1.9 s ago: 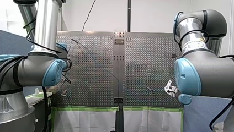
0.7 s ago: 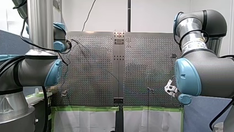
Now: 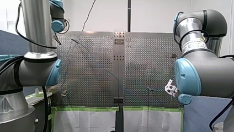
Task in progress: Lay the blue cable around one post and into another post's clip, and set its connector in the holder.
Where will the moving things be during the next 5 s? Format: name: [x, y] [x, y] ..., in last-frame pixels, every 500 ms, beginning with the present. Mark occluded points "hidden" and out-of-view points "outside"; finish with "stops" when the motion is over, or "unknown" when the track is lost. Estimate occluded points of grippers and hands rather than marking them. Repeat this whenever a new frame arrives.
robot's left gripper: [63, 23] [65, 18] [67, 22] [69, 28] [69, 28] [70, 31] [69, 33] stops

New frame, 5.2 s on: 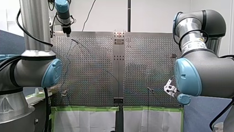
robot's left gripper: [67, 33] [67, 33] [72, 34] [81, 39] [89, 54] [97, 65] [108, 64] [116, 69] [122, 80] [128, 81] [129, 80]

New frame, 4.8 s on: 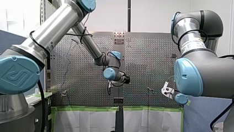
robot's left gripper: [129, 80] [130, 80] [127, 89] [128, 94] [128, 96] [128, 94] [129, 94] [129, 94] [128, 96] [129, 94] [130, 93]

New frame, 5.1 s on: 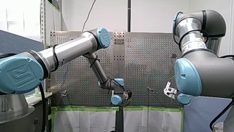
robot's left gripper: [130, 93] [131, 93] [132, 93] [133, 93] [135, 92] [145, 87] [147, 88] [146, 88] [146, 92] [146, 91] [145, 89]
robot's right gripper: [175, 93] [175, 93] [175, 93] [175, 93] [175, 93] [180, 93] [183, 91] [180, 89] [179, 91] [180, 92] [183, 92]

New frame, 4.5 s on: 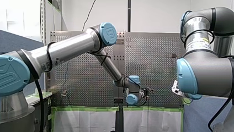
robot's left gripper: [146, 91] [145, 89] [143, 88] [143, 89] [140, 89] [141, 92] [140, 91] [141, 91] [141, 90] [140, 90] [140, 89]

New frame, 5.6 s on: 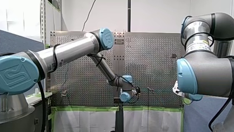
robot's left gripper: [139, 90] [140, 90] [141, 90] [145, 93] [147, 92] [147, 92] [146, 92] [146, 92] [145, 85] [139, 78] [135, 73]

